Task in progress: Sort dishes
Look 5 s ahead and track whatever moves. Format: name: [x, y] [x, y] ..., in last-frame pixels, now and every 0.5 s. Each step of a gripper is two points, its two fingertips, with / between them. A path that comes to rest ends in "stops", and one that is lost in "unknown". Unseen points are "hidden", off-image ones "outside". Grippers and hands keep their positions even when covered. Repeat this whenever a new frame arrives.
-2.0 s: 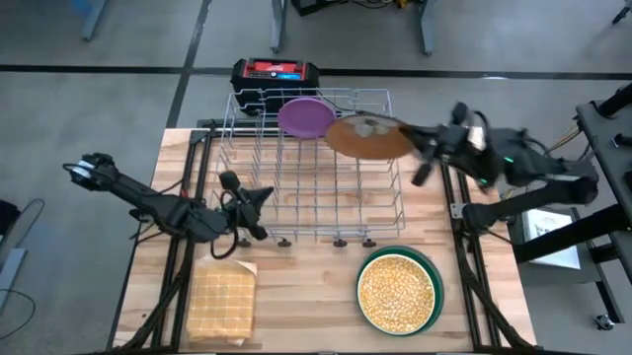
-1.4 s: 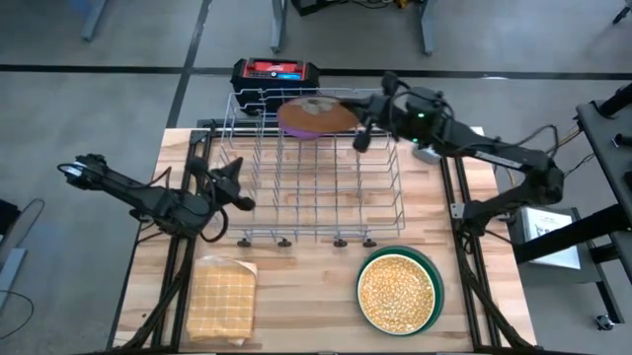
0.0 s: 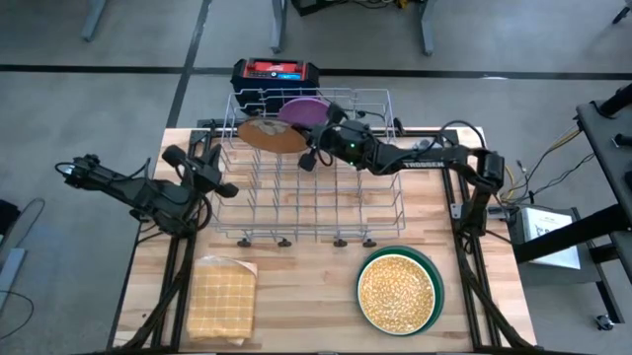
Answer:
brown plate with rabbit picture: [274, 136] [272, 141] [274, 145] [273, 149] [273, 154] [279, 157] [279, 157] [280, 157] [280, 159] [280, 165] [281, 172]
robot's right gripper: [294, 124]/[294, 124] [291, 130]/[291, 130] [291, 132]/[291, 132] [291, 136]/[291, 136] [289, 140]/[289, 140] [288, 140]/[289, 137] [286, 141]/[288, 137] [284, 144]/[287, 134] [283, 142]/[288, 130] [285, 138]/[290, 125] [300, 158]/[302, 144]

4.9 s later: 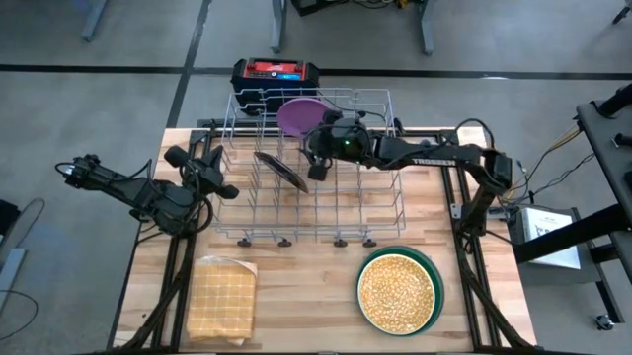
brown plate with rabbit picture: [281, 172] [281, 172] [281, 172] [281, 171] [280, 169] [278, 165] [275, 160] [271, 156] [268, 155] [265, 156] [263, 159]
robot's right gripper: [297, 147]/[301, 134] [302, 179]/[303, 166] [300, 185]/[303, 172] [298, 188]/[303, 176] [297, 180]/[302, 170] [297, 164]/[297, 163] [290, 155]/[290, 155] [287, 148]/[287, 148] [285, 145]/[285, 145] [282, 147]/[282, 147] [280, 150]/[280, 149]

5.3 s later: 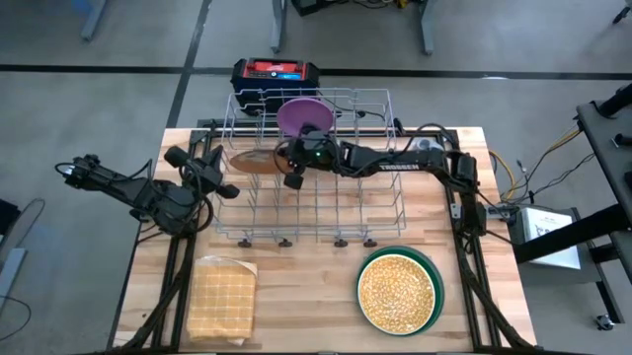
robot's left gripper: [222, 146]/[222, 146] [222, 146]/[222, 146] [222, 146]/[222, 146] [251, 172]/[251, 172] [277, 201]/[277, 201] [307, 223]/[307, 223] [320, 258]/[320, 258] [340, 282]/[340, 282] [360, 303]/[360, 303] [366, 314]/[366, 314] [370, 308]/[370, 308]
robot's right gripper: [278, 153]/[279, 150] [276, 150]/[279, 143] [280, 151]/[283, 143] [313, 160]/[315, 152] [354, 194]/[355, 189] [382, 217]/[383, 214] [412, 247]/[413, 244] [432, 269]/[434, 266] [427, 283]/[432, 276] stops

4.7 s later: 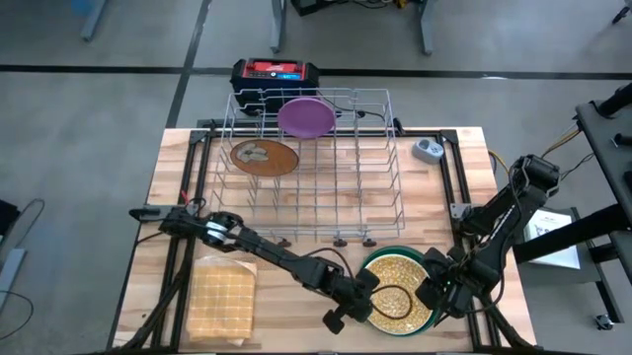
yellow patterned plate: [396, 294] [397, 293] [398, 291] [400, 287] [400, 288] [400, 286] [401, 281] [399, 273] [393, 260] [387, 248] [375, 203]
robot's left gripper: [366, 313]/[366, 313] [371, 304]/[371, 304] [372, 303]/[372, 303] [375, 293]/[375, 293] [377, 296]/[377, 296] [379, 298]/[379, 298] [384, 297]/[384, 297] [375, 290]/[375, 290] [342, 269]/[342, 269] [309, 256]/[309, 256] [285, 236]/[285, 236]
robot's right gripper: [423, 284]/[431, 275] [423, 281]/[431, 272] [417, 275]/[423, 268] [411, 276]/[415, 271] [411, 273]/[412, 272] [413, 269]/[413, 269] [414, 269]/[414, 269] [415, 263]/[415, 263] [413, 263]/[413, 263] [409, 251]/[409, 251] [400, 185]/[400, 185]

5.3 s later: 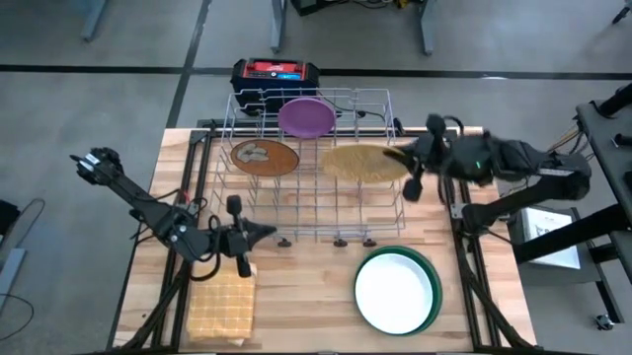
yellow patterned plate: [366, 163] [355, 130] [347, 124] [346, 125] [348, 132] [348, 139] [349, 144] [348, 143] stops
robot's left gripper: [277, 229]/[277, 229] [269, 223]/[269, 223] [265, 217]/[265, 217] [264, 213]/[264, 213] [264, 213]/[264, 213] [264, 213]/[264, 213] [264, 213]/[264, 213] [264, 213]/[264, 213] [264, 213]/[264, 213] [264, 213]/[264, 213] [268, 221]/[268, 221]
robot's right gripper: [386, 150]/[386, 150] [372, 117]/[372, 117] [356, 112]/[356, 112] [357, 111]/[357, 111] [358, 119]/[358, 119] [357, 126]/[357, 126] [357, 131]/[357, 131] [357, 133]/[357, 131] [357, 129]/[359, 123] [358, 127]/[362, 117] [369, 113]/[375, 103]

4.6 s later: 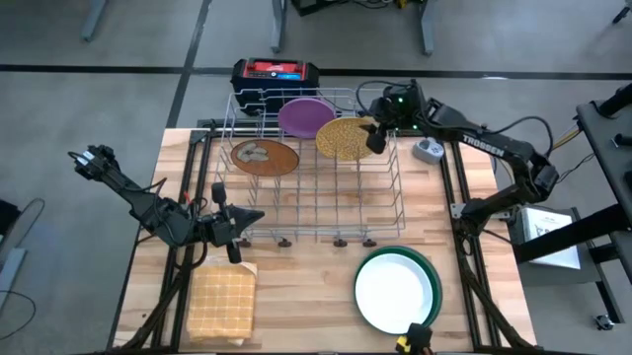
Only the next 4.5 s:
robot's left gripper: [264, 214]/[264, 214] [272, 226]/[272, 226] [295, 253]/[295, 253] [319, 286]/[319, 286] [342, 301]/[342, 301] [370, 318]/[370, 318] [371, 314]/[371, 314] [370, 310]/[370, 310] [372, 307]/[372, 307] [372, 304]/[372, 304]
robot's right gripper: [359, 126]/[363, 116] [374, 115]/[380, 104] [396, 161]/[399, 153] [401, 213]/[403, 207] [407, 249]/[408, 244] [425, 264]/[427, 260] [425, 279]/[429, 266] [418, 284]/[424, 267] [422, 278]/[428, 263] [426, 268]/[432, 253]

